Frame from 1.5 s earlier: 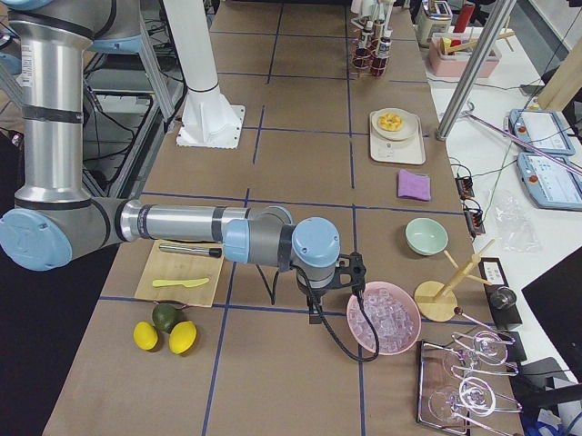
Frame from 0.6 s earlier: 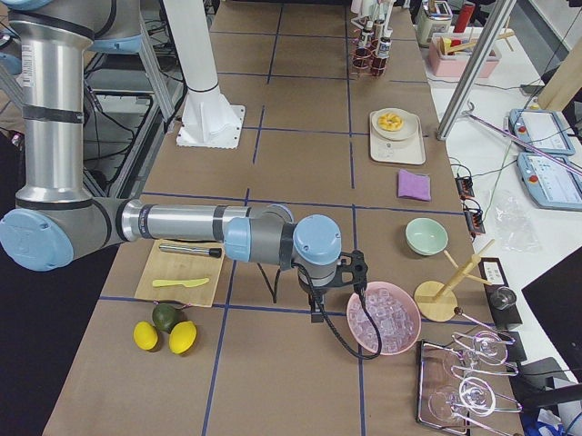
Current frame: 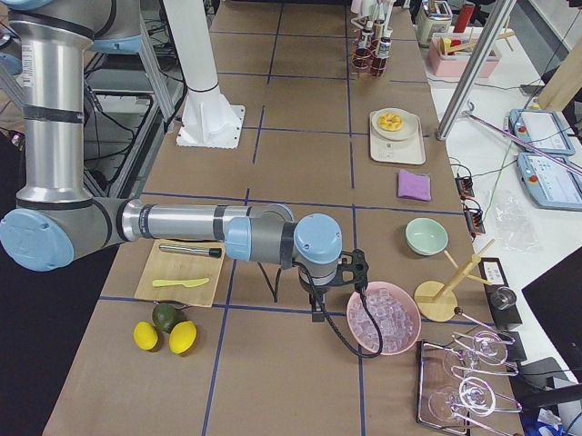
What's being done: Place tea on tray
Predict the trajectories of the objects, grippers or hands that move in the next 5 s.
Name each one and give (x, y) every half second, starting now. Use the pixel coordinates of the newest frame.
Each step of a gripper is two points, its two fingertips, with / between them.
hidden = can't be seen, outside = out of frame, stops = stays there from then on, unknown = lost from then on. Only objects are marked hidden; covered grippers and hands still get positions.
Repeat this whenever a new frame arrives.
robot's left gripper: outside outside outside outside outside/(341, 2) (350, 4)/(352, 13) (361, 14)/(362, 23) (366, 17)/(368, 25) (369, 20)/(371, 28) stops
robot's right gripper: (315, 278)/(317, 313) (316, 278)/(318, 312) (317, 274)/(320, 308) (318, 271)/(321, 305) (323, 267)/(326, 302) (325, 264)/(327, 298) stops

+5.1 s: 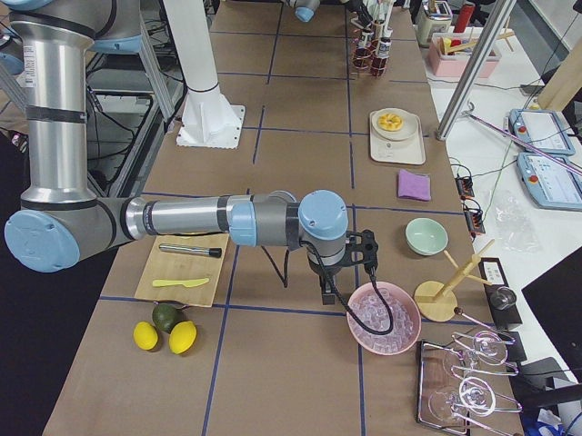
dark tea bottle with white cap: (363, 46) (363, 44) (364, 42) (365, 39) (359, 31) (352, 22) (345, 17) (334, 50) (324, 83) (321, 101) (320, 110)
robot's left gripper: (371, 22)/(372, 29) (371, 23)/(372, 29) (372, 24)/(372, 28) (373, 18)/(373, 22) (378, 4)/(378, 8) outside outside (342, 22)/(342, 26) (334, 59)/(334, 63) (333, 80)/(334, 84) (330, 87)/(331, 91)

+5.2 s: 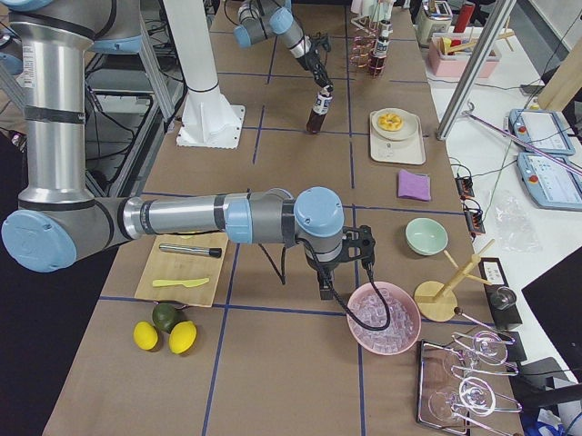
robot's left gripper: (330, 88)/(330, 92) (330, 88)/(330, 93) (328, 82)/(329, 92) (328, 72)/(326, 84) (330, 50)/(327, 62) (322, 29)/(319, 41) (322, 9)/(318, 21) outside/(326, 5) outside stops
robot's right gripper: (325, 257)/(327, 291) (325, 257)/(328, 291) (325, 257)/(328, 291) (326, 252)/(329, 286) (338, 216)/(341, 247) (352, 150)/(353, 175) (338, 109)/(337, 129) (322, 85)/(320, 103) (317, 80)/(315, 96) (319, 81)/(318, 96) (320, 85)/(319, 98)

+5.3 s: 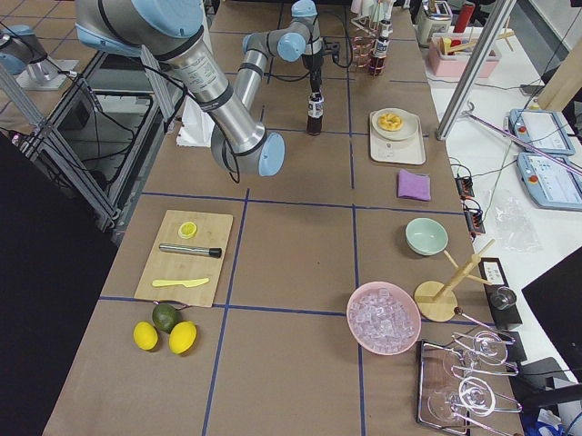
dark tea bottle with white cap: (315, 113) (318, 110) (322, 108) (325, 106) (359, 114) (396, 124) (401, 132) stops
robot's right gripper: (319, 86)/(318, 98) (319, 88)/(318, 99) (318, 92)/(317, 99) (325, 86)/(324, 91) (367, 88)/(367, 93) (403, 101)/(403, 106) (407, 111)/(408, 116) (405, 112)/(406, 117) (404, 112)/(405, 117) (406, 113)/(407, 120) (406, 107)/(408, 122)

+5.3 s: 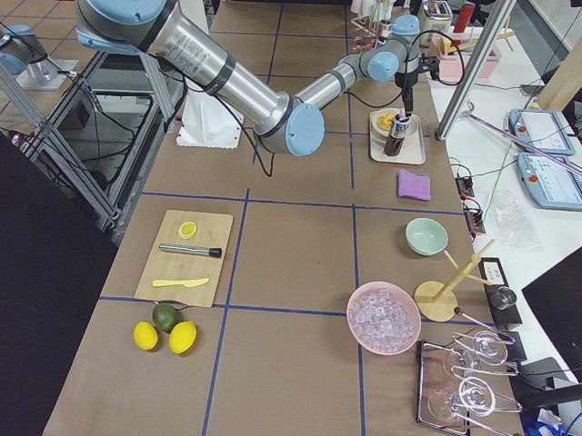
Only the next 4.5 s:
robot's right gripper: (405, 99)/(407, 115) (380, 100)/(384, 118) (346, 143)/(352, 164) (326, 211)/(336, 237) (315, 254)/(324, 285) (307, 277)/(312, 310) (302, 288)/(304, 323) stops

